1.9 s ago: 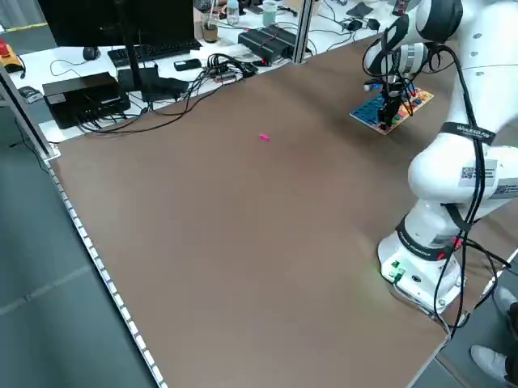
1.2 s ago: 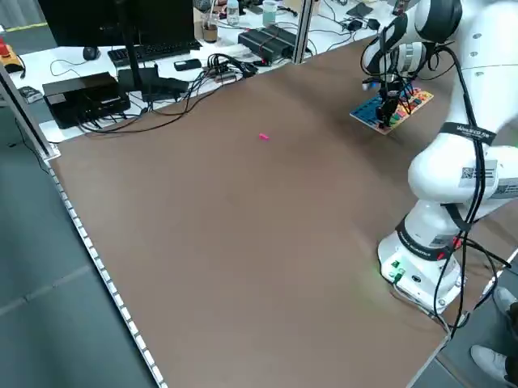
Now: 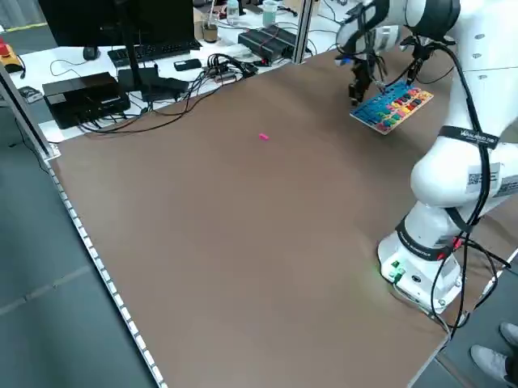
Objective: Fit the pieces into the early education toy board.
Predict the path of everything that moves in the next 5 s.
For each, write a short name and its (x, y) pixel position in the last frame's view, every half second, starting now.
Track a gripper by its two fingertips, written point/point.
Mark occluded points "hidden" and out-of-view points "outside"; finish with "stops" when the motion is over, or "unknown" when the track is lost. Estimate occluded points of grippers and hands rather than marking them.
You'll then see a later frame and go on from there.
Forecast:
small pink puzzle piece: (264, 137) (264, 137) (264, 137) (264, 137) (264, 137) (264, 137) (264, 137) (263, 137) (271, 135) (310, 127) (349, 119)
black robot gripper: (354, 106)/(359, 103) (322, 115)/(328, 111) (291, 124)/(297, 119) (259, 133)/(266, 128) (261, 142)/(269, 137) (262, 143)/(269, 137) (263, 142)/(268, 137) (264, 141)/(268, 137) (272, 139)/(276, 135) (311, 131)/(314, 126) (350, 122)/(352, 118)

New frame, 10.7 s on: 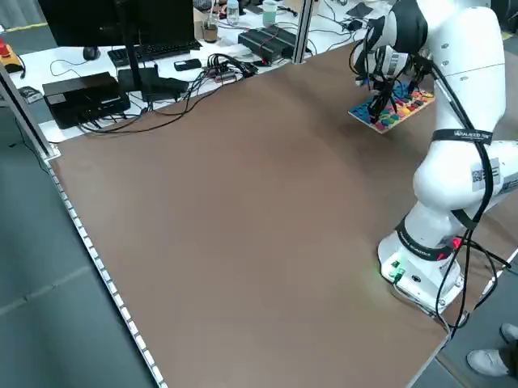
black robot gripper: (373, 124)/(376, 119) (372, 124)/(375, 119) (371, 124)/(374, 119) (370, 124)/(373, 119) (368, 121)/(373, 117) (367, 117)/(372, 112) (366, 112)/(371, 107) (335, 72)/(347, 67) (311, 40)/(329, 35) outside outside

